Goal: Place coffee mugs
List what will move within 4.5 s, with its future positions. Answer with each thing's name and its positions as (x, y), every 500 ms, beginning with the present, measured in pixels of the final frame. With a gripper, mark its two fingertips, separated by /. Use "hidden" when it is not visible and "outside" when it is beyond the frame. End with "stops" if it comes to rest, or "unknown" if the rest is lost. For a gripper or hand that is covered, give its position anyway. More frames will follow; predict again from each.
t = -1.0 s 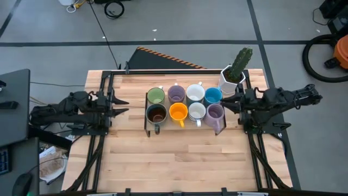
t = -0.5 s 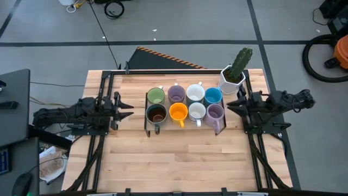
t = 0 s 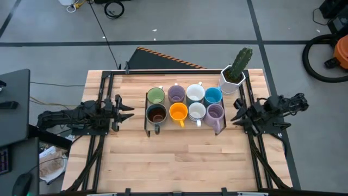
robot's right gripper: (232, 122)/(230, 120) (228, 134)/(226, 132) (227, 137)/(226, 135) stops

